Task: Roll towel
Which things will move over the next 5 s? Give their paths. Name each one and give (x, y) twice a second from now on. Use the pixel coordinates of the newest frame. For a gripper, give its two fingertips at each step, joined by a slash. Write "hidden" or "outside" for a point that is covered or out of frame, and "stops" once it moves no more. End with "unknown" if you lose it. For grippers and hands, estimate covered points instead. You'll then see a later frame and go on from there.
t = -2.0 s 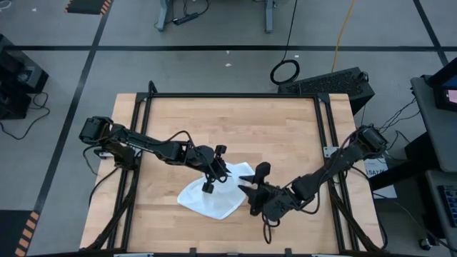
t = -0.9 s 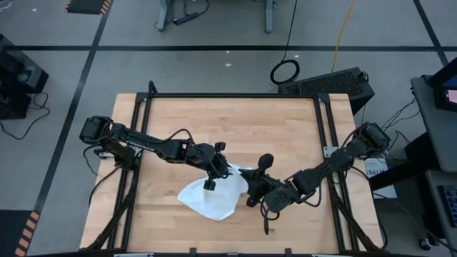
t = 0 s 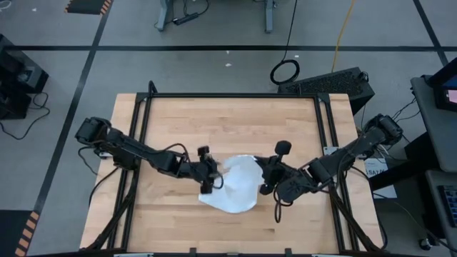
robot's left gripper: (221, 167)/(222, 177) (237, 168)/(237, 178) (230, 145)/(235, 153) (227, 155)/(230, 165) (225, 142)/(229, 150) (227, 146)/(227, 147) (221, 165)/(221, 166) (215, 153)/(215, 161) (214, 157)/(215, 165) (218, 153)/(220, 158) (217, 162)/(217, 162)

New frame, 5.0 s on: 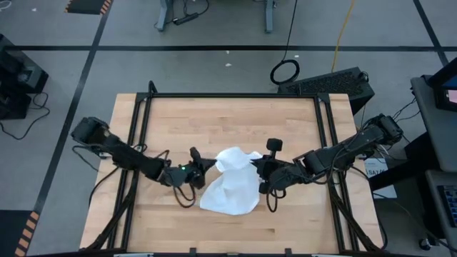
robot's left gripper: (217, 162)/(217, 162) (211, 162)/(210, 168) (209, 159)/(209, 167) (217, 165)/(216, 172) (218, 165)/(218, 166) (215, 169)/(216, 173) (218, 168)/(219, 174) (216, 167)/(217, 173) (216, 168)/(217, 173) (219, 169)/(219, 170) (218, 162)/(218, 162)

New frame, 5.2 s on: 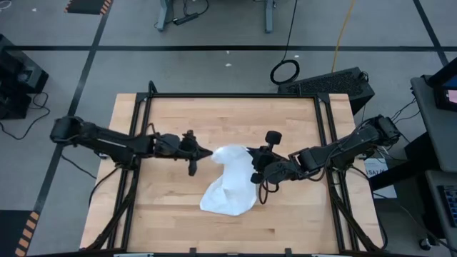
white towel: (231, 181) (233, 185) (234, 188) (234, 188) (234, 188) (234, 186) (232, 181) (232, 181) (232, 182) (231, 177) (230, 160)
robot's left gripper: (212, 153)/(212, 153) (208, 154)/(210, 160) (212, 167)/(214, 173) (219, 170)/(221, 176) (221, 175)/(223, 182) (223, 174)/(223, 174) (210, 152)/(210, 153) (202, 152)/(206, 163) (215, 152)/(216, 161) (217, 153)/(217, 154) (199, 126)/(199, 127)
robot's right gripper: (247, 148)/(247, 148) (245, 161)/(245, 161) (248, 177)/(248, 177) (247, 175)/(247, 175) (247, 174)/(247, 174) (247, 170)/(247, 170) (248, 160)/(248, 160) (248, 160)/(248, 160) (248, 160)/(248, 160) (249, 158)/(249, 158) (253, 133)/(253, 133)

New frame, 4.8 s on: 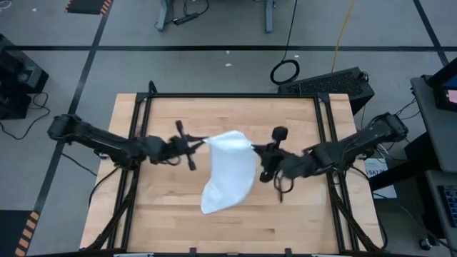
white towel: (229, 170) (231, 144) (223, 153) (226, 167) (228, 176) (227, 183) (227, 186) (232, 164) (235, 149) stops
robot's left gripper: (210, 137)/(210, 138) (193, 124)/(194, 124) (188, 138)/(188, 139) (196, 147)/(196, 149) (202, 156)/(202, 157) (195, 176)/(195, 178) (195, 163)/(195, 164) (209, 120)/(209, 121) (207, 114)/(207, 115) (209, 110)/(209, 111) (211, 104)/(212, 105)
robot's right gripper: (251, 145)/(251, 145) (253, 121)/(253, 121) (262, 132)/(262, 132) (268, 154)/(268, 154) (261, 166)/(261, 166) (266, 174)/(266, 174) (266, 174)/(266, 174) (247, 130)/(247, 130) (245, 120)/(245, 120) (244, 116)/(244, 116) (246, 110)/(247, 109)

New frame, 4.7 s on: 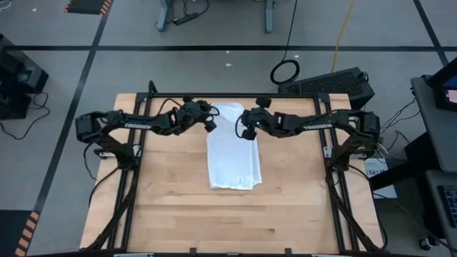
robot's left gripper: (212, 105)/(212, 105) (211, 102)/(213, 105) (216, 121)/(220, 131) (214, 161)/(213, 171) (217, 160)/(217, 169) (221, 158)/(220, 168) (220, 160)/(219, 170) (217, 168)/(215, 177) (215, 174)/(213, 183) (214, 176)/(211, 185) (219, 173)/(217, 182)
robot's right gripper: (245, 112)/(245, 112) (246, 110)/(249, 106) (252, 131)/(256, 124) (251, 144)/(255, 138) (256, 112)/(261, 108) (248, 118)/(255, 114) (250, 116)/(251, 115) (248, 107)/(248, 107) (244, 99)/(244, 99) (245, 103)/(248, 101) (249, 112)/(253, 109)

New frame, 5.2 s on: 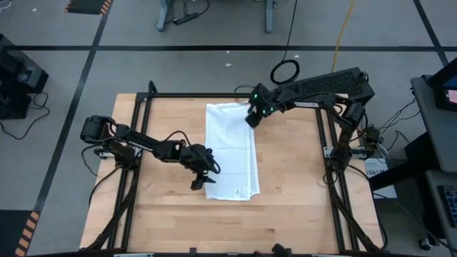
robot's left gripper: (217, 173)/(215, 182) (206, 171)/(204, 180) (200, 160)/(200, 169) (210, 191)/(206, 202) (220, 197)/(217, 207) (222, 197)/(220, 203) (225, 195)/(225, 196) (233, 190)/(233, 191) (235, 194)/(235, 194) (239, 195)/(239, 195) (241, 198)/(241, 199)
robot's right gripper: (251, 119)/(255, 115) (251, 159)/(254, 155) (243, 175)/(246, 171) (241, 193)/(243, 187) (239, 200)/(241, 194) (239, 199)/(240, 194) (235, 205)/(236, 199) (234, 200)/(234, 199) (234, 201)/(234, 200) (241, 206)/(242, 202) (242, 205)/(242, 204)

